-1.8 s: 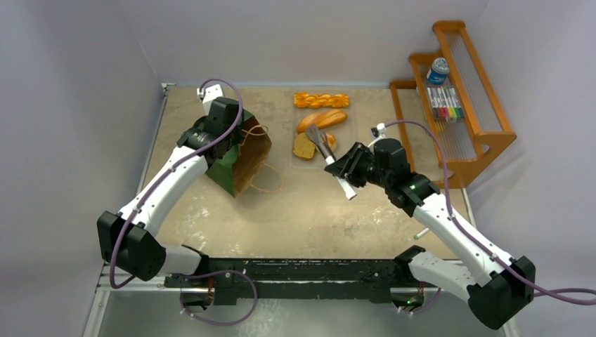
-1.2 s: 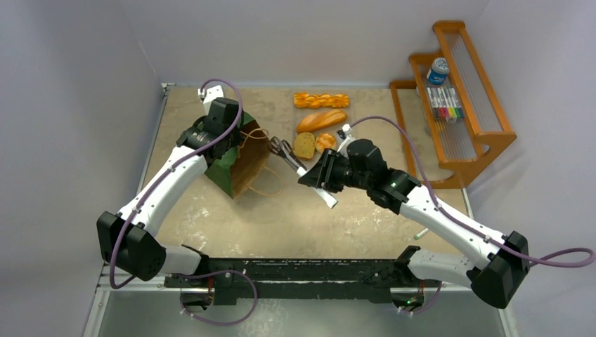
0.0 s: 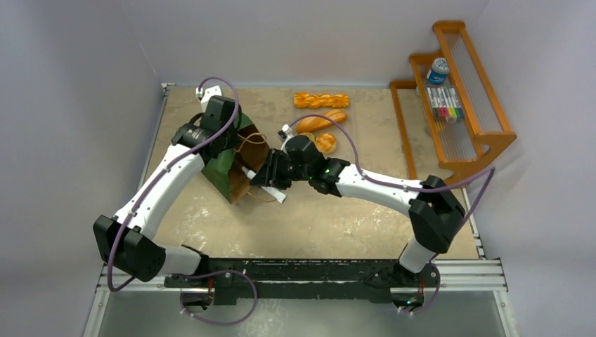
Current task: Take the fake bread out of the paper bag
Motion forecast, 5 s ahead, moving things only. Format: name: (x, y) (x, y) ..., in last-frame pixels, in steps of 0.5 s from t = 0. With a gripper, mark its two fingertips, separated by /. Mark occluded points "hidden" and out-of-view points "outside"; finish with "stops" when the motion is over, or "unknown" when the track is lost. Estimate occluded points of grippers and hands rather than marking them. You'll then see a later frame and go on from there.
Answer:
metal tongs: (255, 180) (253, 183) (252, 185) (246, 180) (241, 170) (238, 165) (237, 164) (235, 163) (236, 163) (235, 161) (232, 159)
robot's left gripper: (230, 139)/(230, 139) (219, 142)/(219, 142) (217, 143)/(218, 143) (218, 146)/(219, 146) (223, 143)/(223, 143) (231, 141)/(231, 141) (237, 141)/(237, 141) (237, 143)/(237, 143) (237, 145)/(237, 145) (240, 146)/(240, 146) (242, 148)/(243, 147)
robot's right gripper: (251, 183)/(258, 185) (250, 189)/(256, 191) (251, 192)/(257, 195) (243, 185)/(248, 188) (242, 174)/(248, 179) (239, 172)/(245, 178) (244, 170)/(250, 176) (240, 168)/(246, 174) (237, 169)/(243, 175) (236, 168)/(242, 173) (233, 167)/(237, 170)

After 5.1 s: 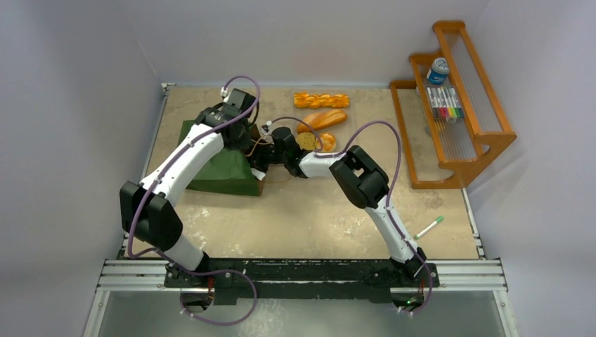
metal tongs: (232, 158) (242, 162) (263, 158) (276, 166) (293, 161) (322, 146) (335, 126) (330, 117) (328, 116) (329, 116) (333, 115)
pale crescent bread: hidden hidden hidden (241, 151) (256, 143) (293, 125) (315, 108) (311, 101) stops
robot's left gripper: (243, 147)/(243, 147) (239, 145)/(239, 145) (230, 137)/(230, 137) (225, 135)/(225, 135) (223, 134)/(223, 134) (223, 136)/(223, 136) (226, 138)/(226, 138) stops
robot's right gripper: (234, 167)/(236, 169) (246, 170)/(248, 171) (263, 164)/(265, 165) (276, 172)/(278, 173) (290, 169)/(293, 170) (320, 156)/(322, 157) (331, 132)/(333, 134) (325, 118)/(327, 120) (324, 121)/(327, 124) (325, 122)/(330, 126) (329, 121)/(335, 126)

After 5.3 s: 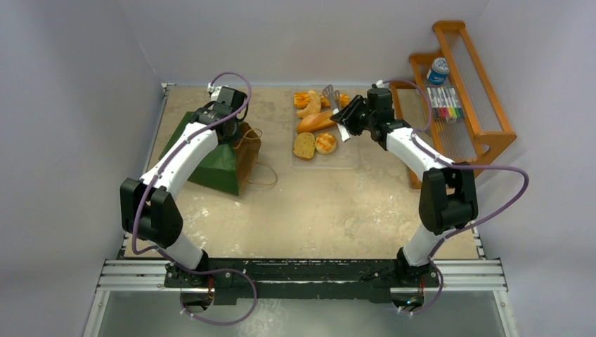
green paper bag: (213, 154) (214, 154) (223, 150) (229, 147) (229, 148) (229, 149) (229, 150) (230, 151) (232, 150) (233, 156) (234, 159)
metal tongs: (337, 113) (346, 127) (320, 158) (292, 186) (274, 186) (254, 194) (246, 196) (242, 194) (251, 183) (259, 174) (254, 178)
robot's left gripper: (228, 139)/(228, 139) (228, 138)/(228, 138) (236, 136)/(236, 136) (241, 133)/(241, 133) (240, 137)/(240, 137) (235, 140)/(235, 140) (232, 144)/(232, 144) (237, 150)/(237, 150) (236, 156)/(236, 156) (238, 157)/(238, 157) (245, 159)/(245, 159)
robot's right gripper: (332, 118)/(338, 123) (340, 133)/(345, 137) (317, 165)/(322, 167) (291, 195)/(296, 194) (271, 195)/(276, 194) (252, 202)/(257, 201) (247, 202)/(252, 202) (241, 203)/(249, 203) (254, 189)/(260, 190) (260, 180)/(266, 182) (253, 189)/(260, 191)

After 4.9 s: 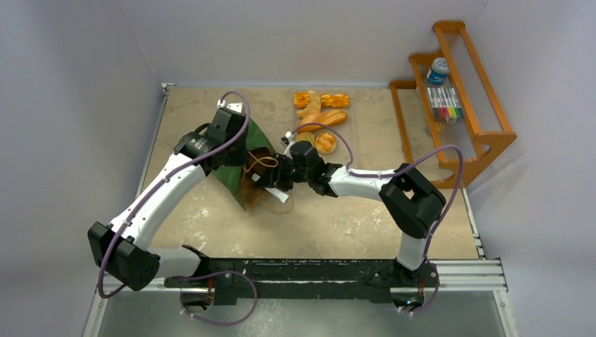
green paper bag: (234, 158) (234, 161) (234, 160) (234, 162) (234, 162) (233, 160) (232, 161) (232, 158) (229, 152) (222, 146) (216, 147)
metal tongs: (255, 178) (250, 179) (244, 177) (249, 184) (243, 182) (239, 180) (242, 183) (255, 188) (273, 191) (291, 185) (324, 164)
orange striped croissant: hidden hidden hidden hidden hidden hidden hidden hidden (243, 170) (260, 158) (308, 138)
robot's left gripper: (244, 159)/(244, 159) (246, 159)/(246, 159) (247, 158)/(247, 158) (247, 158)/(248, 158) (250, 159)/(251, 159) (250, 161)/(250, 161) (249, 159)/(250, 159) (242, 148)/(243, 148) (234, 151)/(235, 151) (228, 148)/(229, 148) (227, 145)/(227, 145)
robot's right gripper: (255, 185)/(261, 187) (249, 186)/(255, 189) (244, 184)/(249, 186) (249, 193)/(255, 196) (244, 190)/(250, 193) (238, 187)/(243, 191) (240, 191)/(242, 192) (255, 195)/(258, 197) (271, 199)/(274, 200) (289, 193)/(292, 194) (322, 165)/(326, 167)

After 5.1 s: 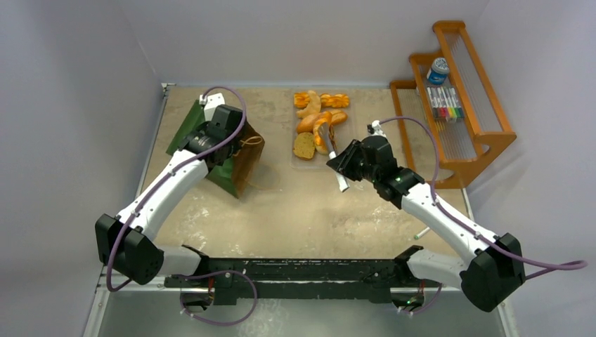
metal tongs: (333, 157) (355, 152) (352, 153) (348, 149) (356, 153) (354, 158) (354, 165) (345, 182) (342, 186) stops
orange striped croissant: (322, 133) (344, 128) (338, 128) (333, 124) (342, 127) (343, 133) (347, 137) stops
robot's left gripper: (226, 144)/(227, 144) (229, 140)/(229, 140) (232, 142)/(232, 141) (235, 142)/(235, 142) (235, 145)/(236, 145) (233, 145)/(240, 143) (232, 142)/(239, 140) (230, 140)/(238, 138) (231, 142)/(239, 139) (222, 130)/(232, 126) (185, 149)/(196, 142)
robot's right gripper: (329, 163)/(333, 166) (347, 157)/(351, 160) (347, 159)/(351, 161) (345, 155)/(349, 157) (351, 158)/(355, 161) (350, 164)/(354, 167) (351, 169)/(359, 174) (354, 169)/(362, 174) (352, 180)/(361, 185) (347, 134)/(366, 139) (388, 124)/(417, 137)

